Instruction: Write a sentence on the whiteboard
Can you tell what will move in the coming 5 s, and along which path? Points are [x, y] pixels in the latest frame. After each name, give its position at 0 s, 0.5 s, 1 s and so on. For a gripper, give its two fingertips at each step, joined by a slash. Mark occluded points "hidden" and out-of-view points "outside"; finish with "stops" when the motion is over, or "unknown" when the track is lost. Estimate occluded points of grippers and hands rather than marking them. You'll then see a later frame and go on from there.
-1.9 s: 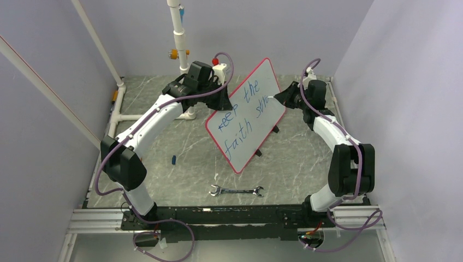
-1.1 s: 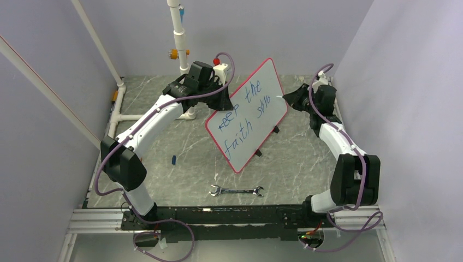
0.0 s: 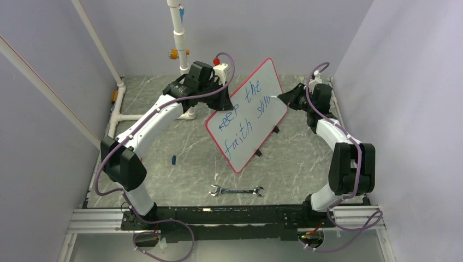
white marker pen: [281, 97] [282, 102] [282, 94] [283, 96] [284, 98] [287, 97] [291, 92] [289, 91] [287, 90] stops
robot's right gripper: [279, 96]/[281, 97] [279, 101]/[280, 101] [280, 93]/[281, 94] [280, 94]/[281, 94] [280, 97]/[282, 97] [284, 96]/[285, 97] [289, 92]/[290, 93] [287, 87]/[288, 87] [284, 87]/[285, 88] [282, 89]/[283, 89] [282, 91]/[283, 92]

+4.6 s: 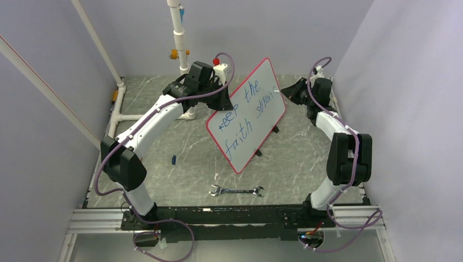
red-framed whiteboard: [248, 116] [248, 116] [248, 116] [248, 116] [248, 116] [248, 116] [249, 116] [250, 117] [251, 117] [254, 120] [260, 128]
white marker pen: [284, 90] [285, 89] [286, 88] [286, 93] [285, 100] [285, 103] [290, 102] [294, 101] [295, 104] stops
robot's left gripper: [232, 108]/[232, 108] [232, 108]/[232, 108] [232, 108]/[233, 108] [231, 108]/[232, 108] [231, 108]/[232, 108] [232, 108]/[232, 108] [233, 108]/[233, 108] [234, 109]/[234, 109] [235, 110]/[235, 111] [238, 110]/[239, 110] [242, 120]/[242, 120]
robot's right gripper: [281, 91]/[282, 91] [282, 90]/[283, 91] [283, 86]/[284, 86] [282, 96]/[283, 97] [282, 104]/[283, 105] [280, 103]/[281, 104] [279, 100]/[280, 101] [292, 98]/[293, 98] [293, 103]/[294, 104] stops

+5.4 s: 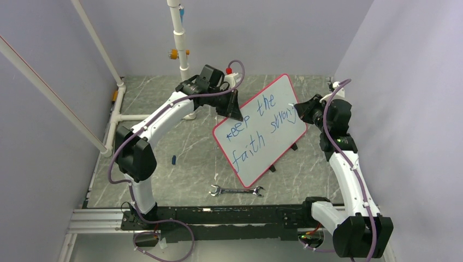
white marker pen: [299, 106] [299, 106] [299, 106] [299, 106] [299, 106] [298, 106] [296, 105] [293, 104] [292, 104] [292, 104] [286, 105]
robot's left gripper: [242, 120]/[242, 120] [237, 122]/[240, 122] [235, 124]/[239, 126] [234, 120]/[242, 122] [233, 111]/[243, 115] [212, 100]/[227, 106] [177, 134]/[193, 137] [165, 157]/[177, 157] [167, 162]/[177, 161] [171, 162]/[177, 162] [177, 160]/[177, 160]

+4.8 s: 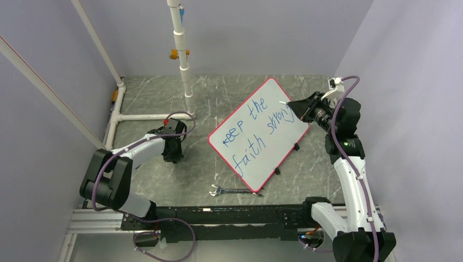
white marker pen: [292, 104] [279, 106] [265, 107] [253, 111] [240, 118] [223, 130] [217, 132] stops
blue marker cap: [174, 160] [179, 147] [184, 135] [190, 132] [197, 133] [201, 138] stops
robot's left gripper: [176, 161]/[176, 161] [182, 158]/[182, 158] [186, 138]/[186, 138] [188, 130]/[188, 130] [196, 136]/[196, 136] [200, 141]/[200, 141] stops
robot's right gripper: [290, 102]/[291, 103] [285, 103]/[286, 103] [263, 105]/[264, 105] [252, 105]/[253, 105] [237, 118]/[238, 117] [221, 130]/[222, 129] [215, 132]/[216, 131] [214, 131]/[215, 131] stops

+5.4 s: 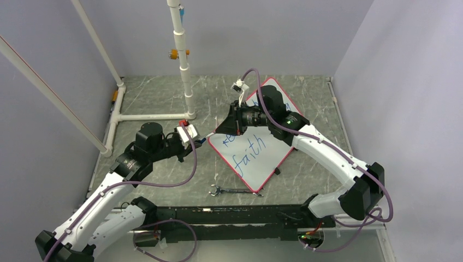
white marker pen: [218, 130] [216, 132] [213, 133] [209, 136] [206, 141] [204, 145] [203, 148] [204, 146] [205, 144] [204, 145] [194, 143]
blue marker cap: [203, 140] [202, 141] [201, 142] [199, 145] [198, 150] [196, 153] [195, 155] [197, 153] [198, 151] [196, 151] [189, 153]
robot's left gripper: [201, 143]/[201, 143] [201, 144]/[201, 144] [200, 145]/[200, 145] [199, 146]/[199, 146] [198, 150]/[198, 150] [197, 160]/[197, 160] [198, 151]/[199, 154] [200, 146]/[202, 150] [201, 148]/[202, 149] [201, 148]/[201, 149] [191, 141]/[192, 142]
robot's right gripper: [216, 130]/[217, 129] [215, 132]/[216, 132] [209, 135]/[210, 134] [205, 138]/[206, 137] [202, 142]/[203, 141] [198, 152]/[199, 151] [199, 150]/[199, 149] [200, 146]/[201, 145] [201, 145]/[201, 144] [198, 149]/[207, 135] [220, 119]/[238, 107]

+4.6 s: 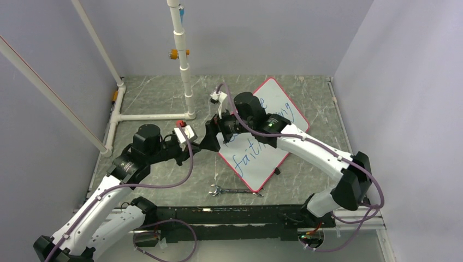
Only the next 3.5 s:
white marker pen: [203, 145] [191, 143] [184, 146] [184, 151] stops
blue marker cap: [195, 151] [187, 154] [182, 159] [182, 163] stops
robot's left gripper: [200, 147]/[201, 148] [189, 141]/[190, 141] [182, 152]/[183, 152] [182, 157]/[183, 157] [177, 156]/[188, 157] [165, 132]/[187, 134] [155, 125]/[179, 129] [149, 126]/[173, 130]
robot's right gripper: [200, 145]/[210, 131] [224, 117]/[243, 106] [228, 120]/[248, 110] [233, 120]/[253, 111] [236, 119]/[257, 111] [243, 120]/[264, 111] [261, 127]/[283, 122] [274, 132]/[296, 130]

